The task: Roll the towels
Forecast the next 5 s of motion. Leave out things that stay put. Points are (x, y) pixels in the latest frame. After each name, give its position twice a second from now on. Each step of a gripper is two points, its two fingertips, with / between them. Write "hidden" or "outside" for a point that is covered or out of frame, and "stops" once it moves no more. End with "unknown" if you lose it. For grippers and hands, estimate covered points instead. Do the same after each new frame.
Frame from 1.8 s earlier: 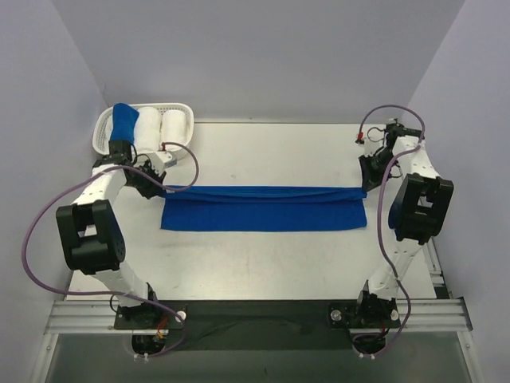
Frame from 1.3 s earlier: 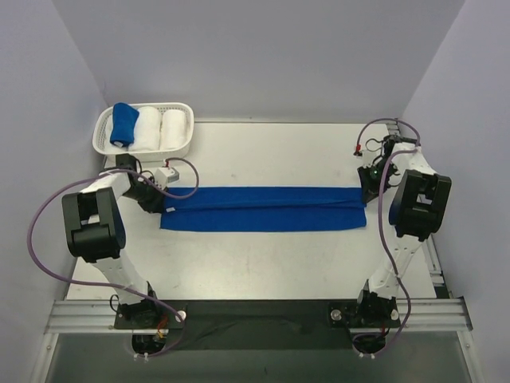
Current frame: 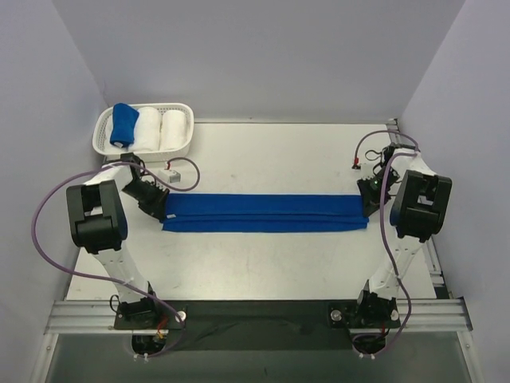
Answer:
robot's left gripper: (163, 219)/(164, 219) (161, 217)/(162, 217) (152, 230)/(156, 237) (171, 212)/(175, 221) (184, 217)/(188, 228) (184, 225)/(186, 232) (185, 228)/(185, 228) (185, 226)/(185, 226) (185, 227)/(185, 227) (185, 226)/(185, 226) (182, 223)/(182, 223)
robot's right gripper: (365, 217)/(365, 217) (367, 216)/(368, 216) (378, 227)/(381, 226) (346, 211)/(349, 209) (326, 216)/(329, 213) (333, 224)/(336, 221) (339, 221)/(343, 217) (346, 224)/(349, 221) (348, 224)/(352, 219) (351, 224)/(351, 224) (359, 223)/(359, 223)

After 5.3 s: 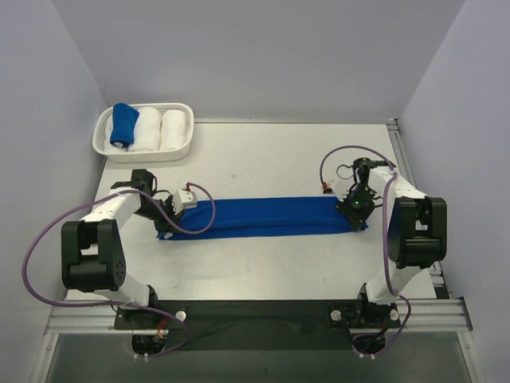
long folded blue towel: (263, 217) (263, 217) (263, 217) (263, 217) (262, 218) (262, 218) (262, 218) (262, 218) (262, 211) (263, 204) (262, 181)
robot's left gripper: (180, 230)/(180, 230) (181, 230)/(181, 231) (181, 229)/(181, 229) (181, 228)/(181, 228) (179, 229)/(179, 229) (166, 198)/(170, 205) (166, 192)/(170, 198) (168, 198)/(172, 204) (168, 199)/(172, 205) (168, 207)/(169, 208) (162, 162)/(162, 162)
robot's right gripper: (355, 231)/(358, 227) (348, 229)/(351, 223) (351, 228)/(354, 223) (355, 226)/(355, 226) (358, 227)/(359, 225) (362, 192)/(367, 187) (355, 193)/(360, 189) (354, 201)/(358, 197) (358, 201)/(358, 201) (358, 201)/(358, 201) (364, 166)/(364, 166)

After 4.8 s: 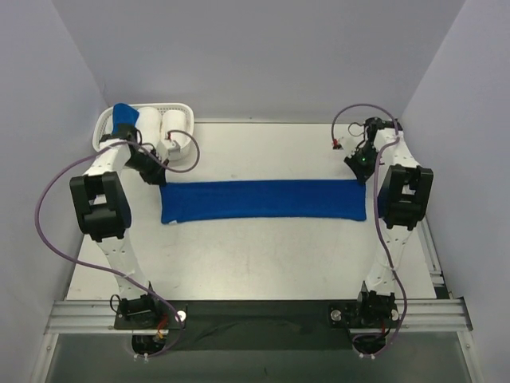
long folded blue towel: (263, 199) (262, 170) (261, 201) (260, 212) (261, 218) (262, 221) (264, 222) (266, 223) (267, 223) (268, 222) (263, 221)
robot's left gripper: (165, 184)/(165, 184) (157, 159)/(157, 159) (166, 224)/(166, 224) (161, 233)/(161, 233) (157, 233)/(160, 243) (163, 221)/(168, 225) (162, 230)/(168, 234) (160, 213)/(170, 219) (161, 211)/(170, 217) stops
robot's right gripper: (362, 185)/(362, 184) (367, 159)/(367, 159) (358, 213)/(358, 213) (365, 224)/(365, 224) (374, 222)/(379, 212) (356, 227)/(358, 226) (362, 234)/(371, 228) (364, 210)/(375, 209) (362, 216)/(365, 216) (372, 209)/(372, 209) (324, 207)/(324, 207)

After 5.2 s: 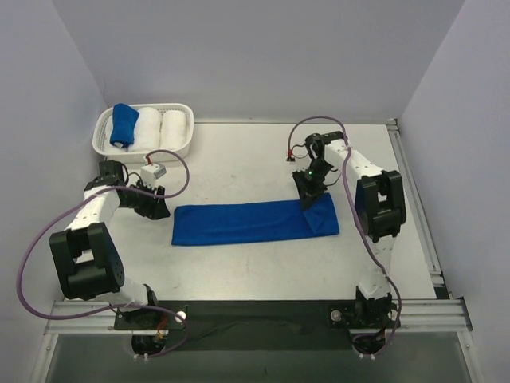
long folded blue towel: (256, 222) (253, 221) (251, 221) (251, 222) (256, 216) (261, 210) (269, 217) (264, 204) (261, 197) stops
robot's left gripper: (160, 208)/(170, 214) (159, 209)/(169, 214) (160, 210)/(170, 215) (183, 218)/(187, 222) (197, 221)/(199, 222) (215, 175)/(222, 178) (220, 198)/(226, 201) (236, 175)/(242, 178) (221, 177)/(229, 183) (242, 238)/(241, 251) (249, 249)/(248, 260)
robot's right gripper: (303, 210)/(304, 210) (289, 211)/(289, 211) (279, 217)/(279, 217) (301, 198)/(303, 198) (313, 236)/(313, 236) (297, 230)/(300, 229) (310, 235)/(311, 235) (281, 256)/(285, 255) (282, 217)/(287, 217) (271, 219)/(272, 219) (273, 230)/(274, 230)

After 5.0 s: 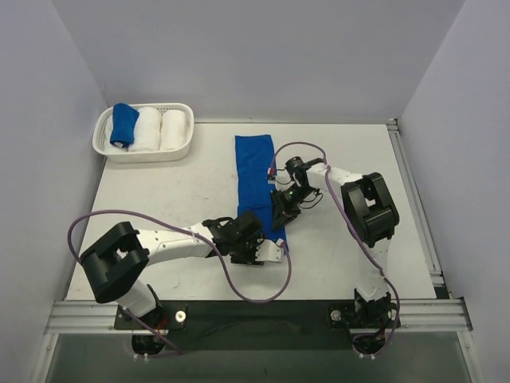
long folded blue towel: (261, 196) (259, 210) (258, 208) (257, 203) (256, 200) (255, 200) stops
robot's left gripper: (250, 247)/(248, 259) (247, 268)/(246, 270) (249, 234)/(249, 235) (242, 226)/(242, 227) (229, 215)/(233, 225) (248, 237)/(246, 254) (231, 201)/(235, 214) (237, 216)/(241, 227) (236, 220)/(237, 221) (233, 221)/(233, 222) (227, 220)/(231, 226)
robot's right gripper: (273, 230)/(274, 230) (278, 235)/(279, 235) (289, 202)/(294, 202) (280, 210)/(285, 210) (266, 231)/(270, 231) (263, 231)/(267, 231) (263, 220)/(269, 219) (265, 205)/(272, 205) (265, 212)/(273, 212) (266, 212)/(274, 212) (258, 212)/(262, 212)

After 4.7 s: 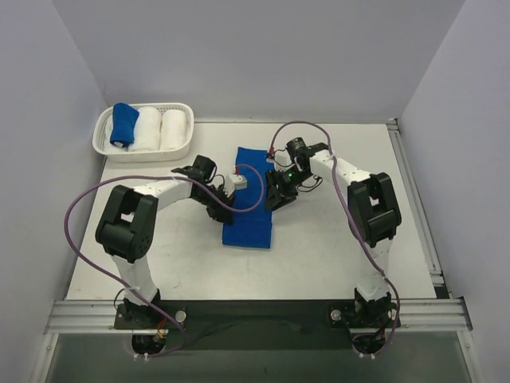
long folded blue towel: (251, 199) (251, 199) (251, 199) (251, 199) (251, 200) (251, 203) (251, 204) (251, 203) (252, 204) (253, 207) (254, 209)
robot's left gripper: (232, 222)/(232, 223) (222, 212)/(227, 224) (235, 242)/(232, 260) (238, 235)/(235, 252) (239, 234)/(236, 249) (240, 252)/(240, 252) (240, 247)/(240, 247) (240, 246)/(240, 246) (240, 246)/(240, 246) (236, 246)/(236, 246) (193, 213)/(196, 218)
robot's right gripper: (265, 210)/(271, 210) (251, 219)/(254, 219) (242, 234)/(245, 234) (242, 234)/(246, 234) (243, 234)/(246, 234) (270, 210)/(275, 211) (299, 220)/(304, 214) (271, 251)/(274, 237) (254, 251)/(255, 241) (254, 247)/(254, 246) (255, 251)/(255, 251)

